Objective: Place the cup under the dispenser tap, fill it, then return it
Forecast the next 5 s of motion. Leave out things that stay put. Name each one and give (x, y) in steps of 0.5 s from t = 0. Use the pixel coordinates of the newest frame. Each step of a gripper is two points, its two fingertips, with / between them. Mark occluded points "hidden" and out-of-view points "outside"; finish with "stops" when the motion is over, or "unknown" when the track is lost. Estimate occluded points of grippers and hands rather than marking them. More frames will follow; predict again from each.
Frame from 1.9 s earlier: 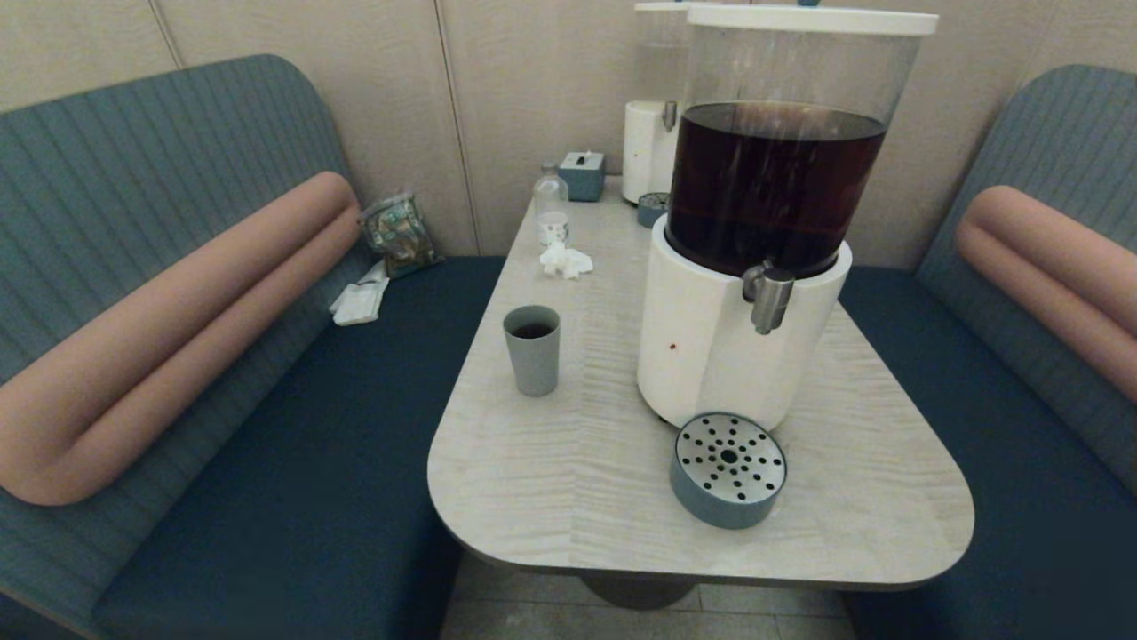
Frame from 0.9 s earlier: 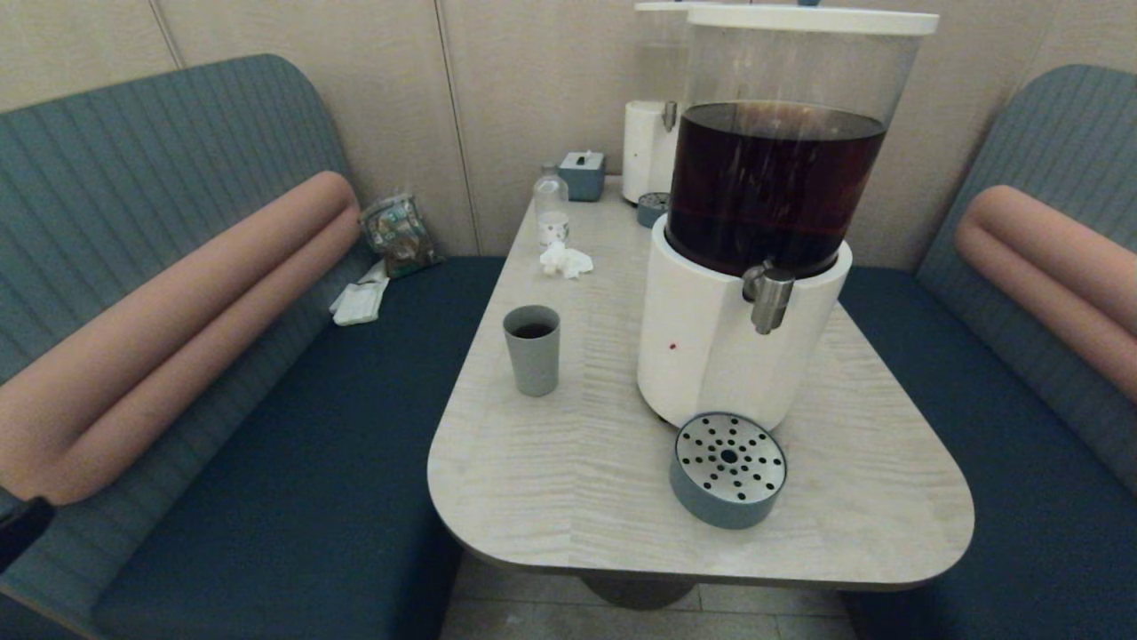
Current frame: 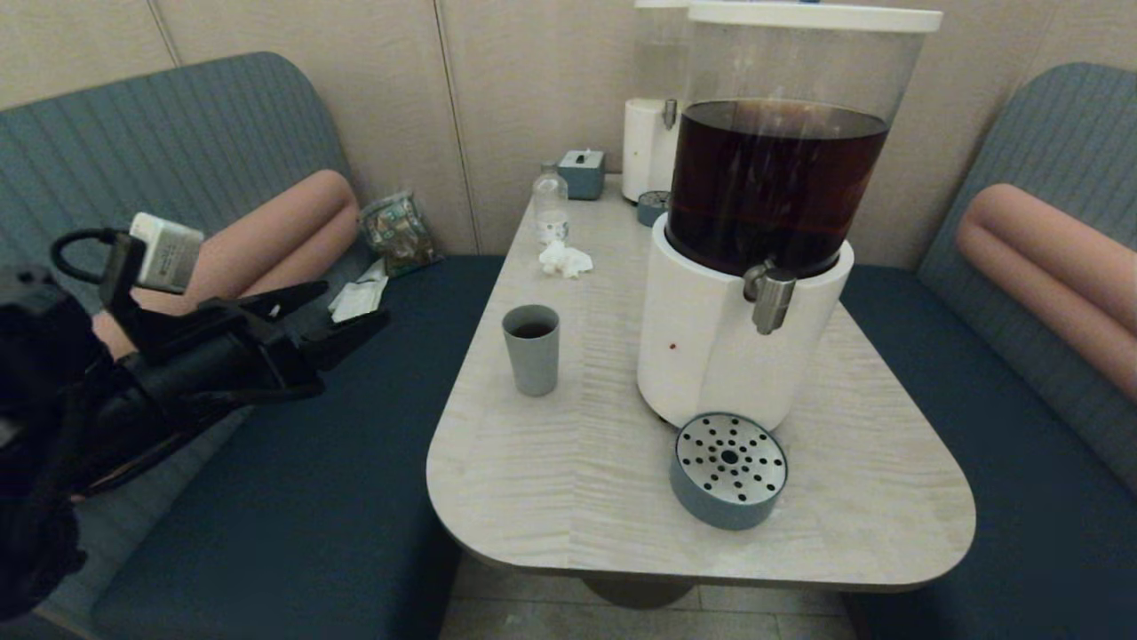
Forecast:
robot's left gripper: (322, 286)/(382, 309) (398, 352)/(427, 395) (428, 359)/(451, 398) (455, 367)/(476, 406) (464, 354)/(487, 392) (482, 342)/(503, 381) (503, 318)/(526, 360) (526, 325)/(549, 365) (534, 318)/(559, 353) (542, 326)/(559, 348) (540, 328)/(557, 349)

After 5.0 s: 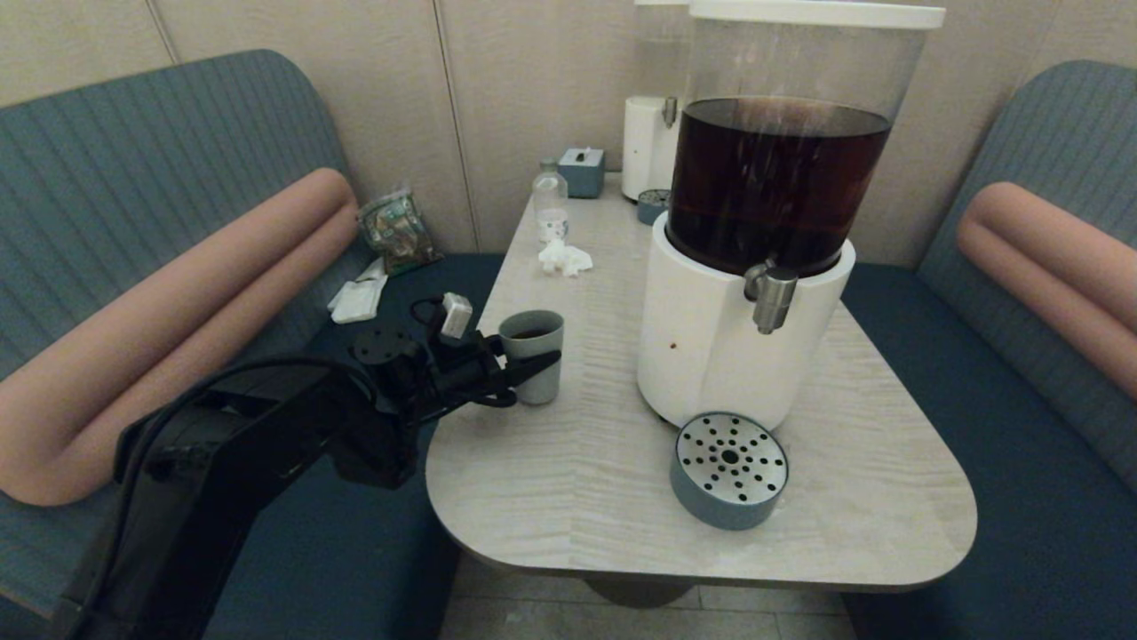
grey cup: (533, 357) (527, 352) (549, 359) (611, 360) (668, 366) (700, 381) (719, 397) (727, 403) (732, 404) (737, 405) (741, 408)
robot's left gripper: (540, 328)/(557, 349) (532, 325)/(549, 347) (558, 327)/(577, 355) (621, 324)/(647, 356) (674, 329)/(702, 363) (707, 339)/(736, 374) (726, 361)/(756, 397) (729, 370)/(758, 405) (738, 372)/(768, 407) (739, 373)/(769, 408) (734, 371)/(776, 420)

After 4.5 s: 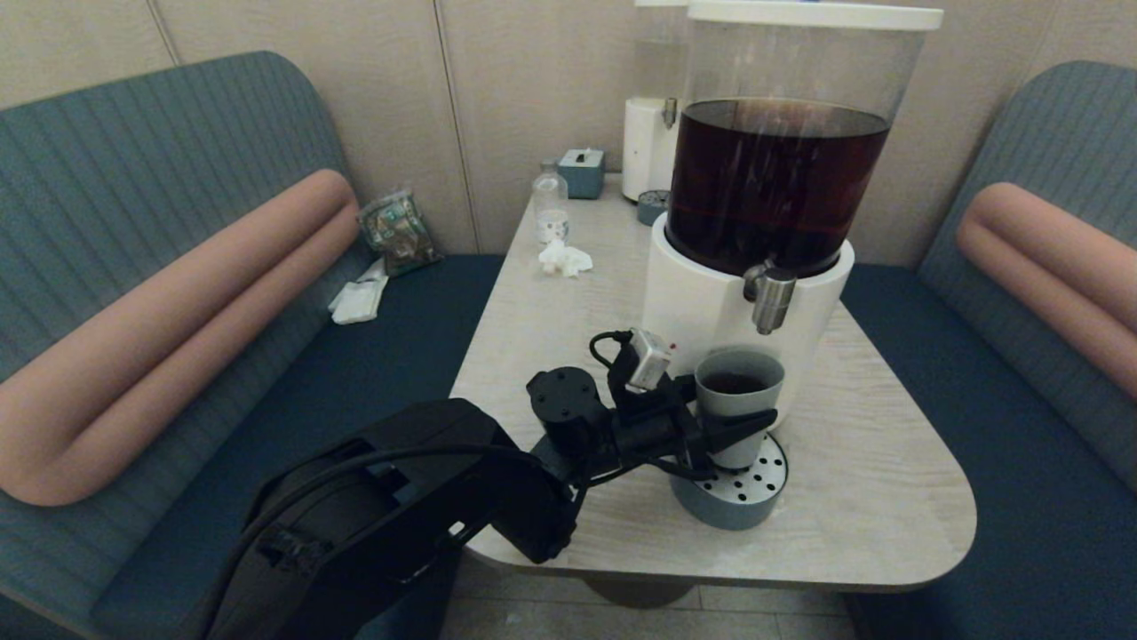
robot's left gripper: (739, 374)/(769, 409) (734, 371)/(776, 420) (726, 379)/(773, 434) (715, 396)/(765, 456) (701, 418)/(752, 486) (685, 436)/(736, 506) (648, 476)/(681, 525) (529, 443)/(530, 444) (97, 276)/(98, 275) outside outside

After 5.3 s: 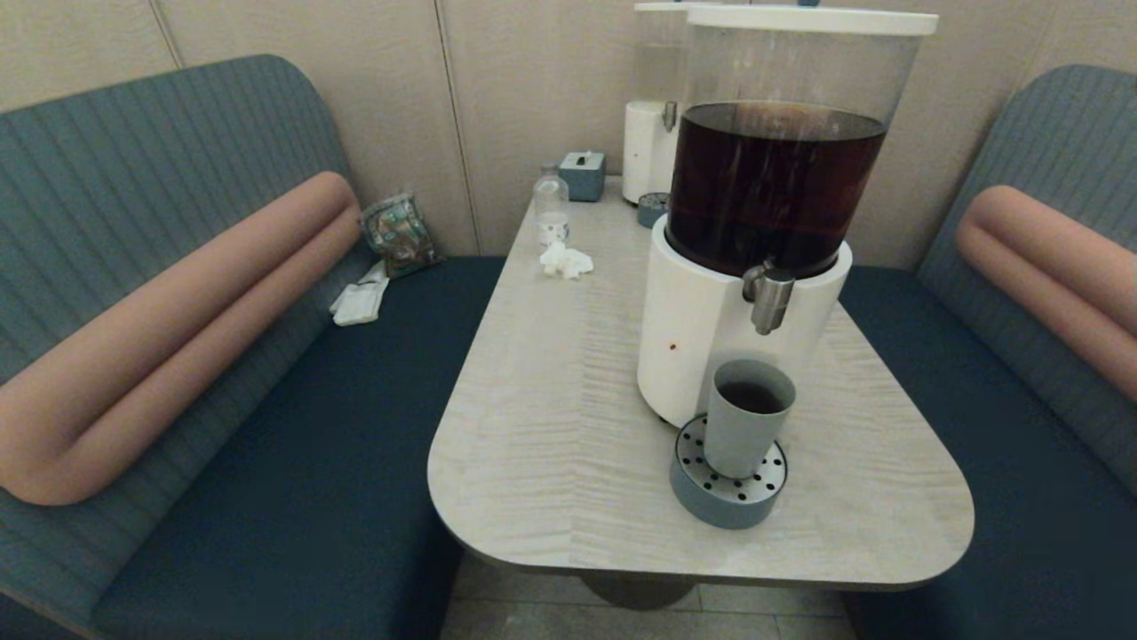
robot's right gripper: outside outside outside outside outside (986, 305)/(986, 306) (914, 272)/(915, 273) (878, 261)/(880, 262) (879, 253)/(882, 253) (818, 252)/(820, 253) (796, 257)/(798, 258)

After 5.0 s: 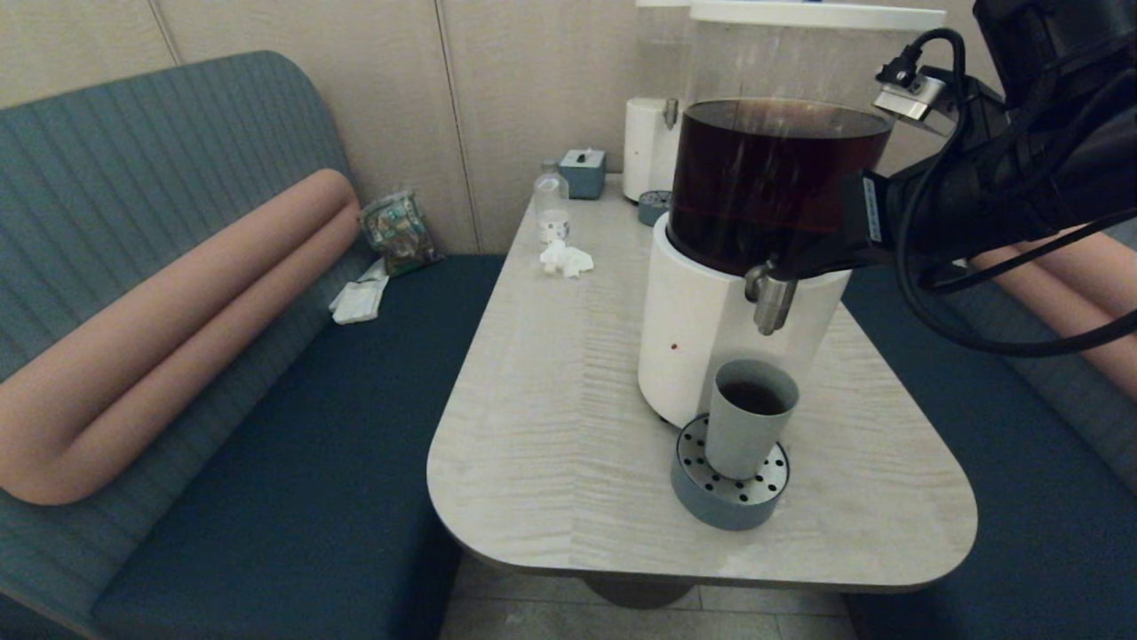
robot's right gripper: (796, 257)/(798, 258) (795, 264)/(796, 265) (779, 269)/(781, 269) (764, 257)/(766, 257) (749, 262)/(751, 263) (744, 267)/(746, 267) (733, 265)/(734, 265) (735, 275)/(736, 276) (733, 282)/(735, 282) stops

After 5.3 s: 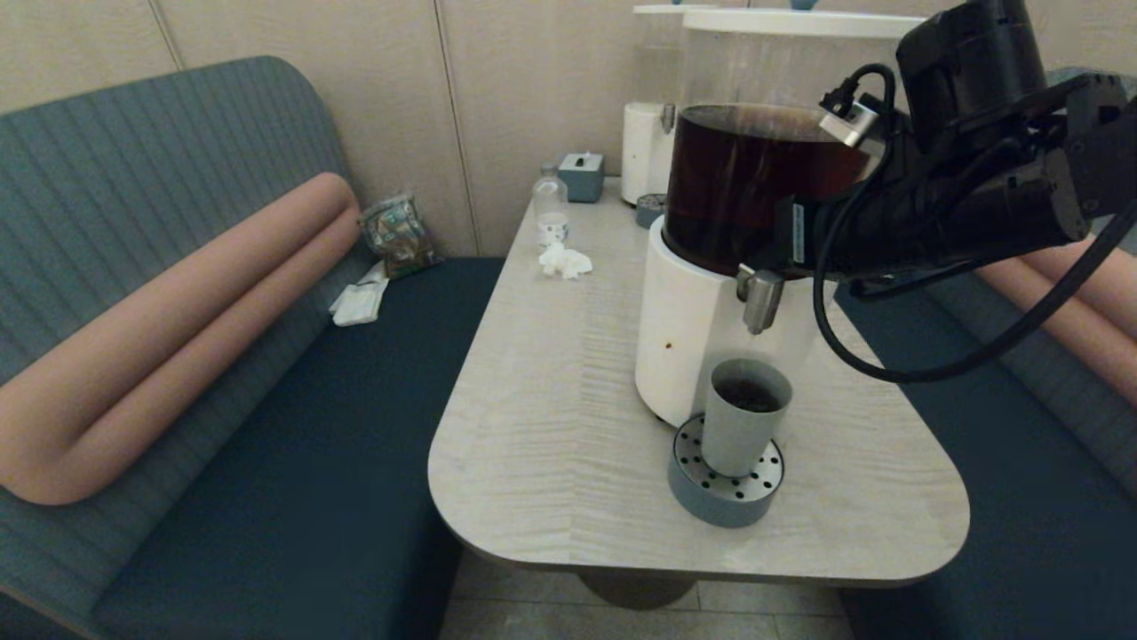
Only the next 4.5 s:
robot's right gripper: (744, 285)/(746, 285) (760, 272)/(762, 273) (781, 264)/(783, 265) (824, 269)/(826, 270) (976, 299)/(978, 300) outside stops

